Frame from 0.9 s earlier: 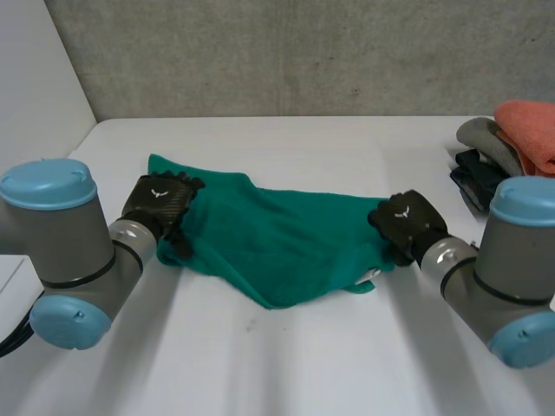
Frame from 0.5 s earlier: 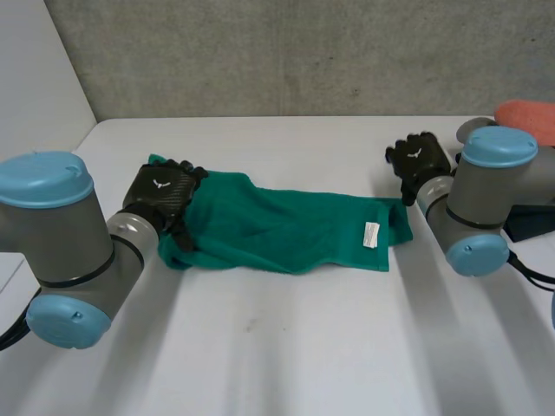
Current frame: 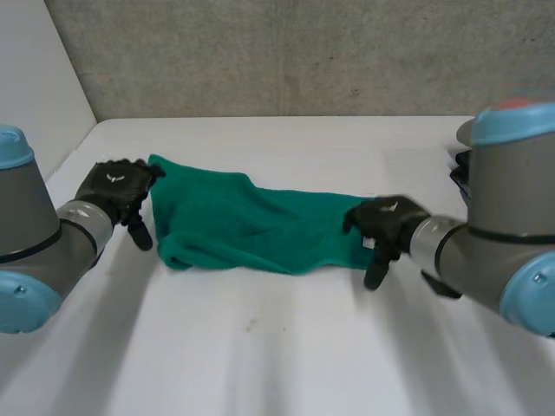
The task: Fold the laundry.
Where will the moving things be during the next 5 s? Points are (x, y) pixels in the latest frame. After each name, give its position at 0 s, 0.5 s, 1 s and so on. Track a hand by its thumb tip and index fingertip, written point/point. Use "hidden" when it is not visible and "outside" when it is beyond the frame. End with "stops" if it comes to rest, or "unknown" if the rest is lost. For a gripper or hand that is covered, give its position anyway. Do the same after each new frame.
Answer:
green towel: (271, 222) (266, 219) (265, 218) (265, 217) (265, 214) (265, 211) (266, 212) (267, 214) (269, 216) (277, 250) (250, 81)
left robot hand: (146, 246)/(162, 173) (159, 270)/(175, 212) (164, 249)/(179, 205) (163, 198)/(178, 167) (163, 203)/(179, 174) (162, 245)/(182, 211) (147, 254)/(166, 223) (127, 253)/(147, 228) (108, 253)/(127, 234) (101, 243)/(122, 224) (63, 58)/(74, 48)
right robot hand: (371, 286)/(346, 230) (347, 256)/(326, 214) (355, 232)/(335, 200) (385, 211)/(364, 187) (399, 216)/(377, 192) (401, 238)/(380, 211) (410, 246)/(388, 219) (420, 250)/(398, 223) (431, 254)/(407, 228) (442, 262)/(419, 242) (449, 85)/(437, 62)

